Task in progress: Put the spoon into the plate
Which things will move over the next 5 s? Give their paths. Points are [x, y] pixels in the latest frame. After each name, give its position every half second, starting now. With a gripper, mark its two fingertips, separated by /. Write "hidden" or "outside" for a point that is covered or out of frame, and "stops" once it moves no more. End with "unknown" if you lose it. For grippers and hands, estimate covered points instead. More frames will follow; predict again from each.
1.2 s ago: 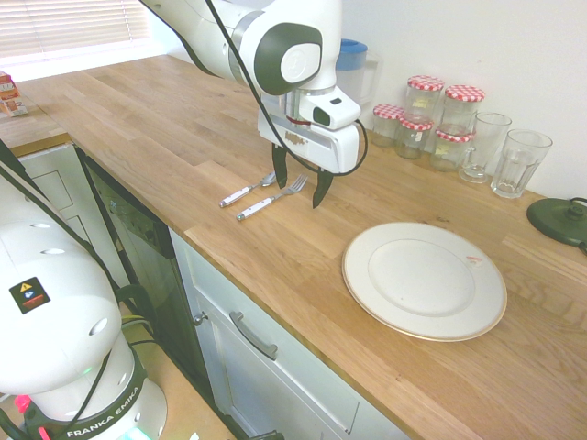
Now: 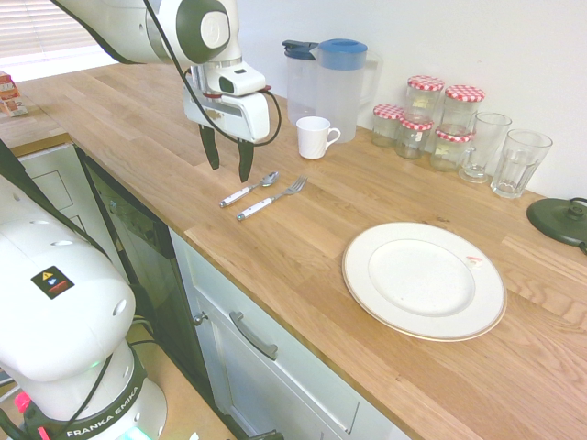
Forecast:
spoon with white handle: [249, 189] [249, 189] [249, 189] [248, 188] [262, 178] [291, 162] [327, 171] [376, 220] [406, 251] [409, 259] [412, 266]
robot gripper: [215, 170]/[244, 181] [214, 183]/[242, 198] [217, 189]/[239, 202] [222, 192]/[236, 200] [241, 184]/[249, 190] [270, 169]/[278, 175] [307, 180]/[314, 185] [354, 228]/[361, 234] [384, 258]/[392, 265] [388, 260]/[398, 271] [392, 262]/[405, 276]

